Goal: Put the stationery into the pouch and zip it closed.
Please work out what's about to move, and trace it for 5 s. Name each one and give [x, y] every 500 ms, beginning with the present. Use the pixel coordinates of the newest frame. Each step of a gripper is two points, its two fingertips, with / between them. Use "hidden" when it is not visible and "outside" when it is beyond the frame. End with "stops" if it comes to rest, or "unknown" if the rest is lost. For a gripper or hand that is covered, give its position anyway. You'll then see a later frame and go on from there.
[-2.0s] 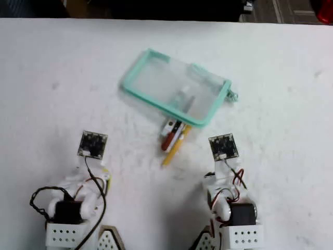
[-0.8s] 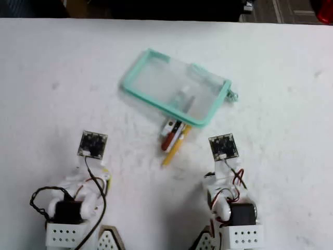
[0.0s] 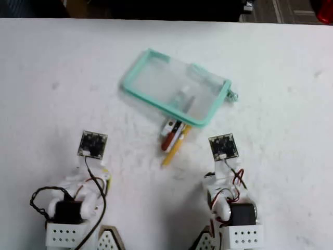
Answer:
left gripper: [99, 176]/[105, 177] [103, 169]/[110, 171] [102, 148]/[110, 150] [97, 116]/[105, 118] [96, 106]/[105, 107] [104, 118]/[112, 120] [112, 131]/[119, 133] [116, 140]/[123, 142] [115, 143]/[122, 146] stops
right gripper: [213, 176]/[220, 174] [215, 166]/[222, 164] [215, 162]/[222, 160] [215, 162]/[222, 160] [215, 162]/[222, 161] [216, 166]/[223, 164] [217, 169]/[224, 167] [218, 170]/[224, 169] [218, 170]/[225, 169] [225, 163]/[232, 163] [233, 156]/[241, 156]

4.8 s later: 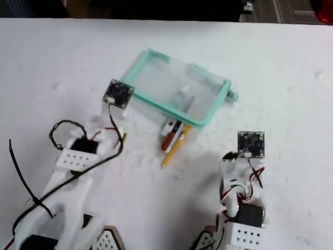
left gripper: [114, 143]/[122, 146] [114, 143]/[122, 146] [114, 143]/[125, 146] [114, 143]/[125, 146] [114, 143]/[123, 146] [113, 143]/[125, 146] [111, 142]/[125, 145] [108, 142]/[124, 144] stops
right gripper: [234, 153]/[241, 153] [232, 160]/[240, 161] [232, 165]/[244, 164] [232, 168]/[246, 166] [232, 168]/[246, 166] [233, 165]/[248, 162] [237, 158]/[254, 154] [240, 151]/[260, 146] [242, 125]/[260, 119] [237, 102]/[254, 95] [225, 95]/[239, 88]

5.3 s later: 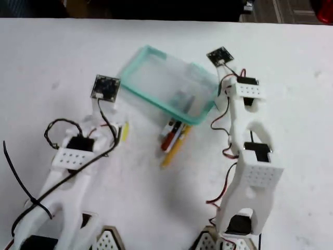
translucent pouch with teal trim: [173, 84] [171, 82] [170, 79] [172, 83] [172, 83] [172, 83] [172, 83] [166, 80] [166, 79] [170, 81] [174, 83]
right gripper: [220, 95]/[231, 90] [222, 93]/[228, 90] [225, 86]/[231, 83] [224, 86]/[231, 82] [226, 89]/[236, 84] [226, 93]/[238, 87] [219, 94]/[231, 89] [215, 97]/[222, 93] [216, 96]/[221, 93] [220, 93]/[225, 90] [225, 91]/[230, 87]

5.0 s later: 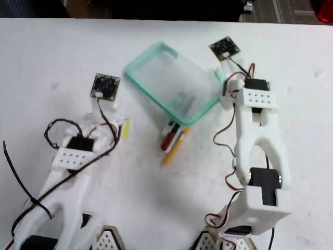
translucent pouch with teal trim: [174, 83] [172, 83] [170, 83] [169, 83] [169, 81] [169, 79] [169, 79] [169, 79] [168, 78] [164, 76] [161, 72]
left gripper: [108, 137]/[125, 137] [108, 137]/[125, 137] [108, 137]/[125, 137] [108, 137]/[125, 137] [103, 136]/[121, 136] [97, 134]/[117, 134] [88, 134]/[108, 133] [89, 134]/[108, 133] [89, 133]/[109, 133] [92, 131]/[111, 131] [92, 131]/[111, 131]
right gripper: [225, 91]/[230, 87] [220, 94]/[226, 91] [216, 98]/[221, 95] [211, 102]/[217, 98] [199, 86]/[209, 79] [187, 71]/[201, 60] [194, 51]/[210, 41] [208, 67]/[225, 58] [223, 92]/[239, 88] [213, 89]/[228, 89] [211, 85]/[224, 86]

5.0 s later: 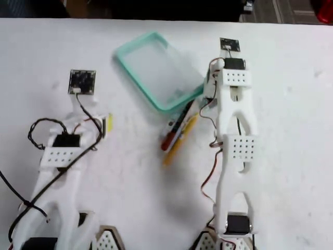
translucent pouch with teal trim: [161, 72] [162, 71] [162, 66] [162, 75] [161, 101] [152, 114] [145, 122] [139, 128] [134, 134] [132, 140] [129, 146]
left gripper: [92, 131]/[111, 131] [92, 131]/[111, 131] [92, 131]/[111, 131] [88, 126]/[109, 124] [82, 117]/[108, 116] [78, 115]/[111, 121] [67, 106]/[102, 110] [54, 96]/[90, 95] [49, 90]/[86, 87] [78, 103]/[111, 107] [107, 116]/[135, 126]
right gripper: [211, 85]/[224, 86] [212, 84]/[218, 85] [206, 61]/[211, 60] [193, 22]/[199, 19] [176, 16]/[183, 12] [152, 24]/[159, 20] [134, 34]/[140, 30] [117, 45]/[123, 40] [103, 54]/[110, 48] [103, 56]/[109, 51] [102, 59]/[109, 54]

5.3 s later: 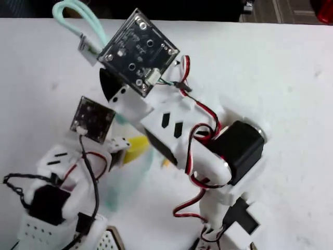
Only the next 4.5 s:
translucent pouch with teal trim: [128, 149] [129, 147] [131, 146] [134, 147] [135, 144] [137, 138] [135, 129] [135, 127] [134, 127] [132, 127]
left gripper: [124, 124]/[150, 138] [114, 122]/[137, 130] [119, 128]/[137, 134] [126, 134]/[141, 139] [126, 134]/[140, 141] [125, 133]/[139, 139] [117, 129]/[131, 134] [116, 127]/[129, 132] stops
right gripper: [102, 61]/[108, 55] [108, 64]/[114, 58] [112, 63]/[119, 57] [114, 62]/[120, 57] [126, 57]/[132, 52] [145, 51]/[152, 47] [168, 55]/[184, 49] [168, 68]/[188, 63] [148, 92]/[169, 87] [139, 98]/[160, 93]

